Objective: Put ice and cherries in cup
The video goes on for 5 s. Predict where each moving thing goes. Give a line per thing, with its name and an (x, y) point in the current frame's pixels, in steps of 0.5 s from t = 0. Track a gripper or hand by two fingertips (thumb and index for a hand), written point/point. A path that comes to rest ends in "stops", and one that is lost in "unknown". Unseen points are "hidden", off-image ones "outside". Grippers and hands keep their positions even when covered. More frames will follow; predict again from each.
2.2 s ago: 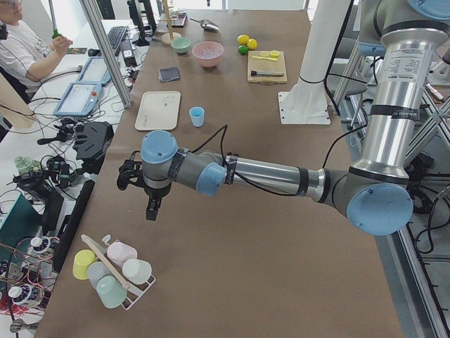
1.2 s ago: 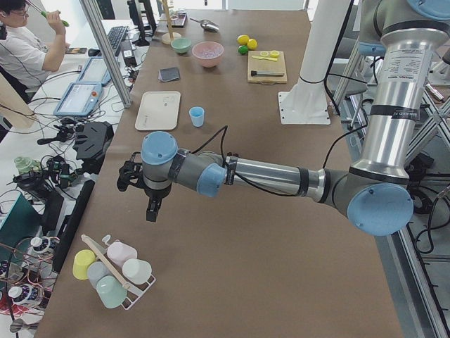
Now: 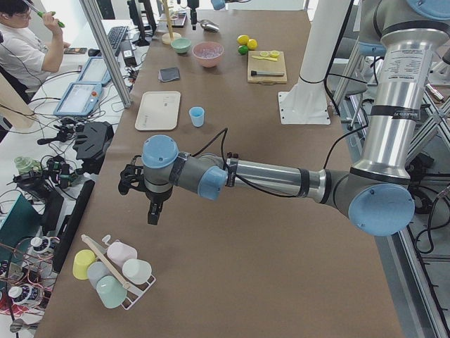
clear ice cube: (208, 56) (208, 56) (208, 56) (208, 56) (208, 56) (208, 55) (207, 55) (206, 54) (203, 61) (200, 71) (201, 86)
robot's right gripper: (194, 30)/(193, 25) (199, 46)/(196, 41) (204, 54)/(200, 49) (208, 58)/(204, 53) (208, 59)/(205, 54) (208, 59)/(206, 56) (207, 58)/(206, 57) (206, 56)/(205, 55) (199, 53)/(198, 51) (197, 69)/(196, 67) (202, 95)/(202, 93)

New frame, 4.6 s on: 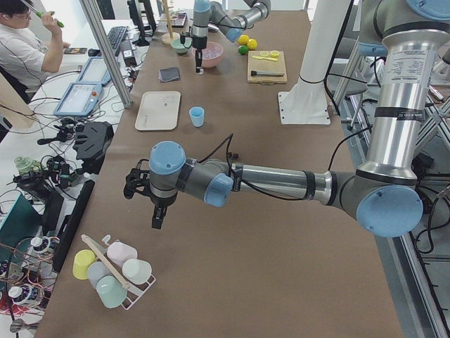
clear ice cube: (200, 72) (201, 88) (202, 104) (201, 105) (199, 105) hidden hidden hidden hidden hidden hidden
robot's right gripper: (197, 72)/(197, 71) (202, 97)/(202, 95) (199, 104)/(199, 102) (197, 106)/(197, 103) (196, 107)/(196, 104) (195, 107)/(195, 103) (192, 103)/(192, 99) (188, 73)/(187, 68) (196, 53)/(192, 49) (203, 57)/(199, 51) (207, 59)/(202, 54)

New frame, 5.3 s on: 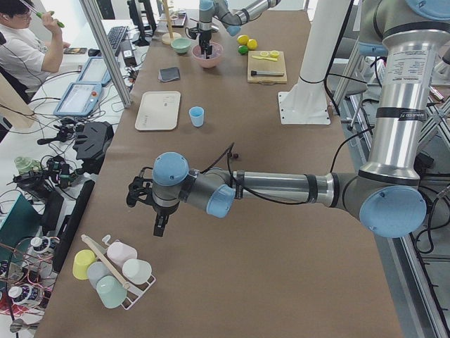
clear ice cube: (206, 57) (206, 57) (206, 57) (203, 57) (200, 61) (200, 90) (199, 96) (198, 103) (197, 108) hidden hidden
robot's right gripper: (207, 60)/(203, 55) (207, 60)/(204, 57) (206, 59)/(205, 58) (204, 56)/(202, 55) (199, 59)/(198, 58) (199, 89)/(198, 87) (197, 106)/(197, 103) (198, 108)/(197, 105) (195, 109)/(195, 106) (194, 109)/(193, 103) (190, 82)/(187, 73)

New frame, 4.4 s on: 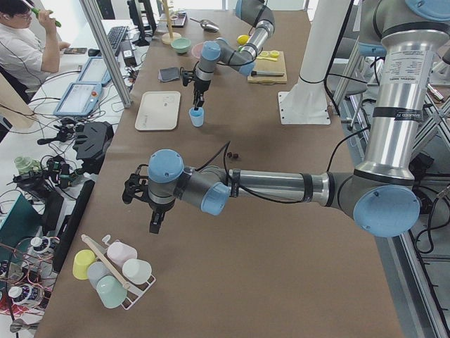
clear ice cube: hidden hidden (209, 56) (209, 56) (209, 56) (209, 56) (209, 56) (209, 56) (207, 55) (205, 53) (201, 67)
person's hand: (41, 12)/(51, 12) (41, 12)/(52, 13) (41, 13)/(52, 13) (41, 13)/(53, 13) (41, 13)/(53, 14) (40, 13)/(52, 15) (43, 19)/(55, 21) (52, 32)/(63, 34) (56, 38)/(66, 40) stops
robot's right gripper: (195, 109)/(194, 105) (190, 87)/(187, 78) (196, 54)/(192, 47) (208, 49)/(203, 41) (210, 55)/(204, 46) (209, 57)/(204, 49) (209, 58)/(204, 50) (208, 57)/(205, 54) (207, 57)/(206, 54) (206, 54)/(205, 52) (201, 59)/(200, 56)

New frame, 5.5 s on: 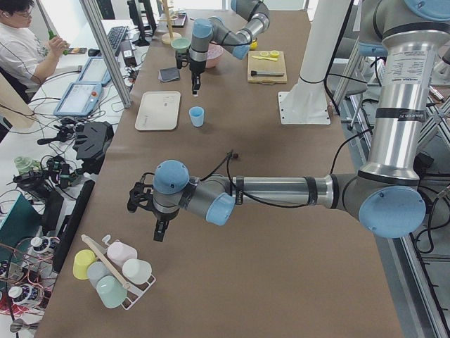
clear ice cube: (195, 94) (194, 99) (193, 104) (194, 108) (195, 111) hidden hidden hidden hidden hidden hidden
robot's left gripper: (160, 235)/(167, 211) (160, 236)/(168, 212) (160, 236)/(168, 212) (160, 238)/(168, 214) (160, 237)/(168, 213) (158, 226)/(166, 202) (169, 192)/(176, 170) (187, 164)/(193, 145) (200, 142)/(206, 126) (211, 143)/(217, 129) (220, 154)/(225, 141)
robot's right gripper: (194, 93)/(193, 90) (191, 102)/(190, 99) (191, 104)/(191, 101) (192, 106)/(191, 103) (193, 107)/(192, 103) (193, 107)/(191, 98) (190, 74)/(187, 66) (199, 29)/(196, 24) (221, 10)/(218, 6) (226, 7)/(223, 3) (225, 6)/(222, 1)

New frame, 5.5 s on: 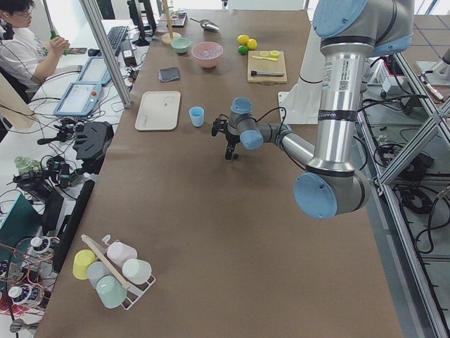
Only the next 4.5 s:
pair of dark cherries: (233, 156) (233, 156) (232, 156) (232, 156) (224, 133) (212, 112) (197, 101) (195, 103) (193, 106) (195, 110)
robot's left gripper: (227, 160)/(231, 147) (229, 161)/(231, 153) (229, 159)/(230, 155) (229, 157)/(230, 155) (226, 139)/(227, 137) (212, 106)/(212, 104) (194, 99)/(194, 97) (188, 103)/(189, 101) (190, 104)/(191, 102) (194, 106)/(194, 104)

